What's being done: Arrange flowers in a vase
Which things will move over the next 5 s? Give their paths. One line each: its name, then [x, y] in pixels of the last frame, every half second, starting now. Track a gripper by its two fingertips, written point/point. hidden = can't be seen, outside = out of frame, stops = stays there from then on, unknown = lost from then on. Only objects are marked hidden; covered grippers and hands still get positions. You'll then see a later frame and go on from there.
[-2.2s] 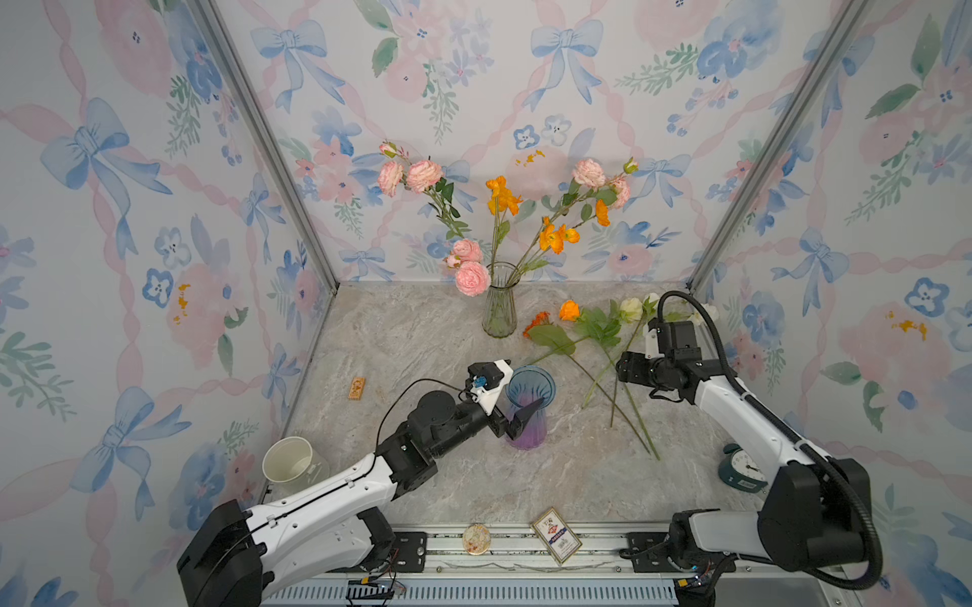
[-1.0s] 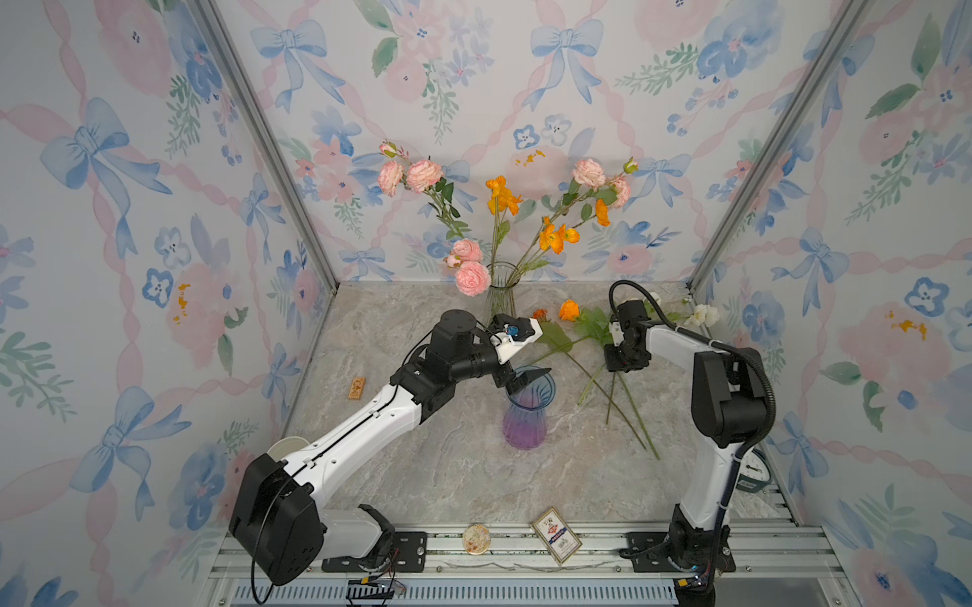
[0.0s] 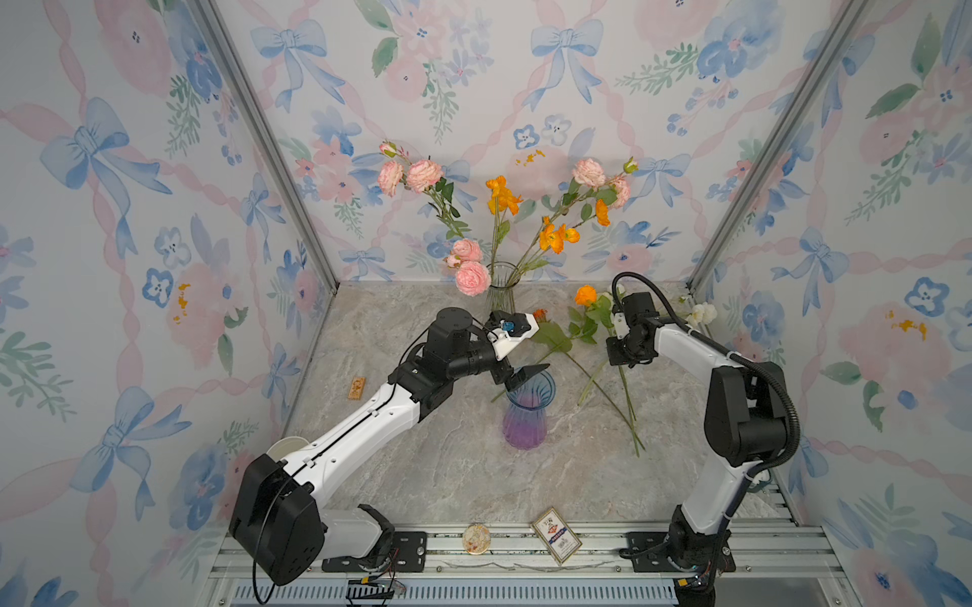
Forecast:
orange rose: [611, 358] [614, 362] [643, 323] [620, 265] [556, 240] [507, 280] [486, 313] [482, 335] stops
robot's left gripper: [527, 323]/[547, 364] [527, 323]/[546, 365] [519, 320]/[537, 363] [503, 329]/[520, 375] [502, 359]/[517, 403] [493, 353]/[511, 400] [492, 352]/[510, 399] [493, 353]/[510, 400] [496, 356]/[512, 404] [524, 376]/[534, 425] [525, 373]/[549, 418]
robot's right gripper: [615, 357]/[617, 356] [619, 356]/[622, 356] [643, 331]/[645, 331] [611, 301]/[613, 300] [558, 270]/[559, 269] [519, 314]/[520, 313] [501, 354]/[502, 352] [504, 368]/[512, 359] [509, 367]/[522, 352] [570, 339]/[603, 334] [601, 350]/[620, 353]

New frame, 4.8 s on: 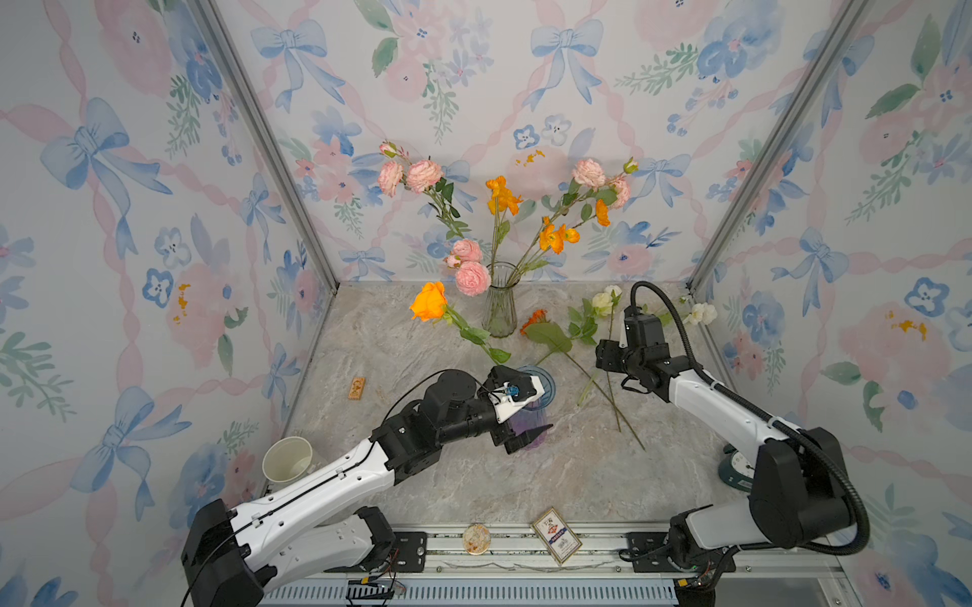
white rosebud: [611, 354] [611, 354] [611, 354] [611, 354] [615, 351] [623, 327] [628, 282] [618, 257] [600, 257] [588, 266] [580, 280]
robot's right gripper: [596, 350]/[623, 353] [604, 332]/[618, 335] [602, 334]/[614, 337] [605, 340]/[610, 341] [610, 346]/[612, 346] [621, 322]/[623, 323] [618, 292]/[620, 292] [595, 279]/[597, 278] [578, 275]/[580, 274] [572, 280]/[574, 280] [581, 272]/[583, 271]

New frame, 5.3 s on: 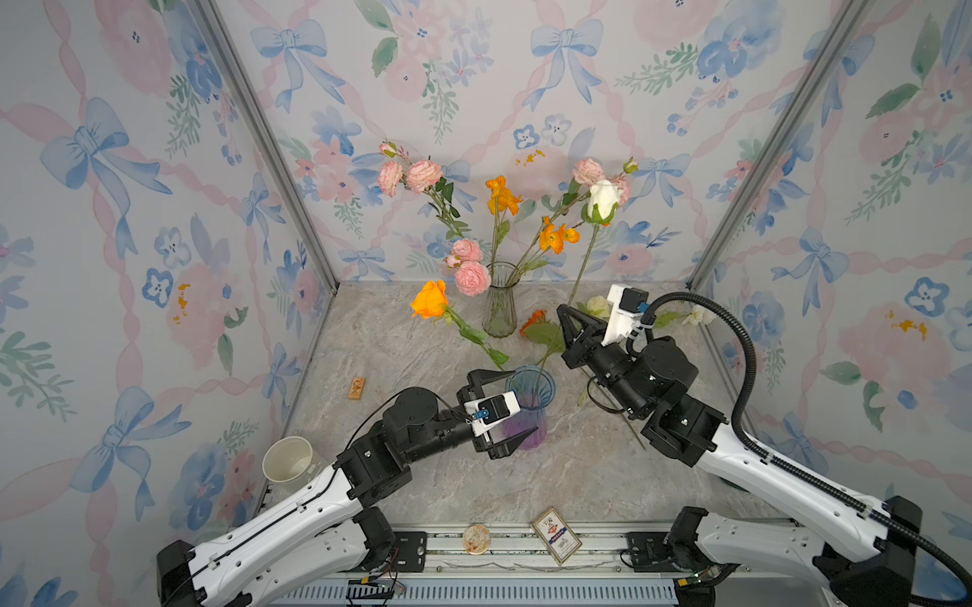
white rosebud: [576, 288] [543, 319] [516, 334] stops
white multi-bloom flower spray: [649, 337] [649, 337] [649, 337] [649, 337] [649, 337] [649, 337] [649, 337] [649, 337] [649, 337] [644, 330] [651, 282]
robot's right gripper: [559, 308]/[561, 308] [525, 344]/[528, 343] [517, 359]/[527, 357] [531, 359]/[550, 355] [599, 350]/[631, 356] [625, 348]/[643, 363] [619, 339]/[630, 353] [625, 333]/[632, 343] [624, 335]/[627, 340] [620, 338]/[621, 339] [622, 299]/[624, 299]

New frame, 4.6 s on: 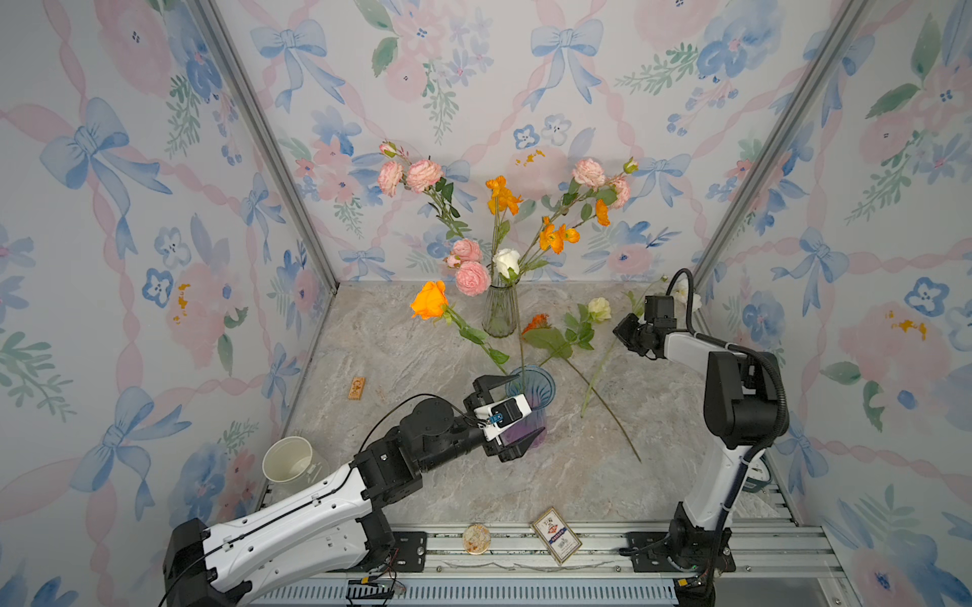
white multi-bloom flower spray: [642, 328] [653, 270] [665, 240] [668, 220] [638, 240] [621, 267] [599, 287] [571, 294] [554, 296] stops
robot's left gripper: [518, 377]/[542, 426] [513, 375]/[537, 426] [504, 373]/[529, 424] [505, 373]/[528, 423] [505, 373]/[529, 424] [507, 374]/[530, 425] [508, 374]/[530, 424] [508, 374]/[530, 425] [509, 375]/[531, 425] [511, 375]/[532, 426] [531, 353]/[553, 406]
robot's right gripper: [617, 330]/[618, 331] [619, 302]/[620, 302] [627, 281]/[629, 281] [592, 274]/[593, 274] [566, 295]/[568, 294] [560, 323]/[562, 322] [544, 341]/[546, 341] [538, 349]/[542, 349] [541, 356]/[549, 356] [550, 361]/[572, 359] [611, 354]/[651, 363]

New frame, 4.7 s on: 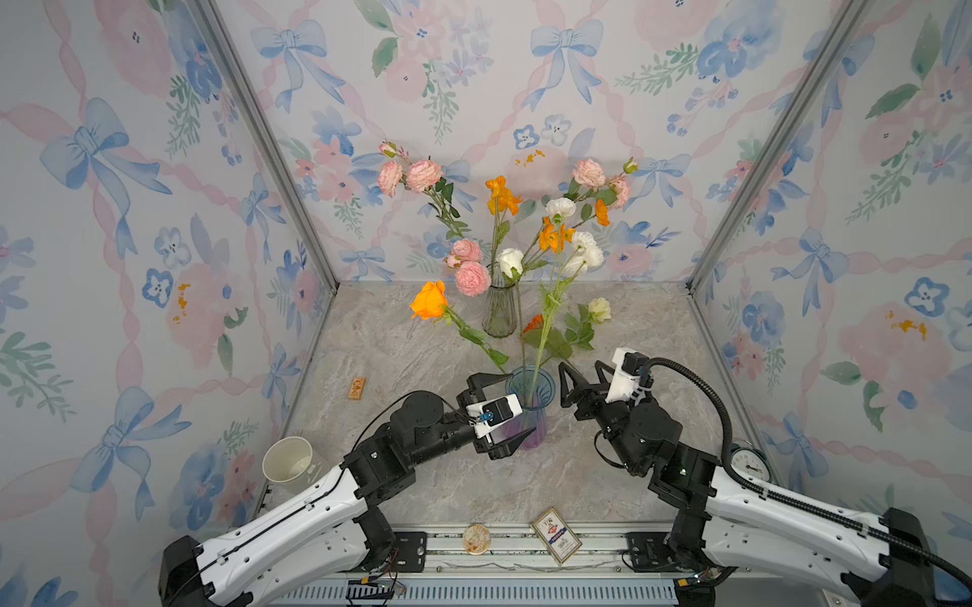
pale yellow rose: [562, 343] [562, 343] [562, 343] [562, 343] [562, 343] [562, 337] [563, 322] [601, 279] [661, 282] [667, 256] [639, 255]
robot's left gripper: [512, 376]/[533, 426] [550, 345]/[569, 398] [538, 365]/[552, 416] [534, 364]/[547, 413] [533, 363]/[547, 413] [532, 364]/[546, 413] [532, 364]/[546, 414] [529, 363]/[544, 412] [525, 360]/[541, 410] [516, 357]/[533, 407] [517, 357]/[533, 408]
robot's right gripper: [562, 365]/[596, 363] [617, 361]/[650, 371] [560, 343]/[574, 353] [540, 348]/[548, 358] [539, 350]/[547, 359] [540, 352]/[541, 354] [543, 340]/[544, 341] [577, 305]/[578, 305] [627, 325]/[629, 325] [612, 318]/[614, 317] [578, 316]/[580, 316]

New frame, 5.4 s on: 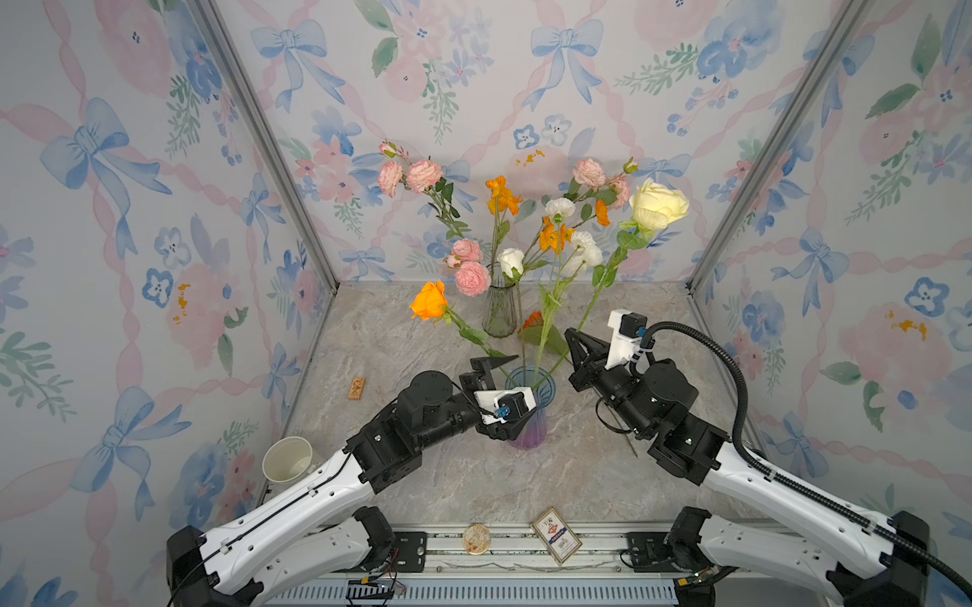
pale yellow rose: [611, 279] [601, 297] [578, 314] [560, 323] stops
robot's left gripper: [517, 357]/[533, 408] [518, 358]/[534, 408] [518, 358]/[534, 408] [519, 358]/[534, 409] [519, 359]/[534, 409] [532, 370]/[544, 421] [555, 396]/[560, 450] stops
robot's right gripper: [567, 332]/[568, 332] [552, 348]/[553, 347] [547, 358]/[551, 356] [554, 365]/[563, 362] [554, 381]/[579, 371] [591, 387]/[625, 382] [618, 378]/[657, 384] [586, 368]/[611, 368] [567, 365]/[585, 361] [569, 369]/[583, 366] [568, 370]/[579, 367]

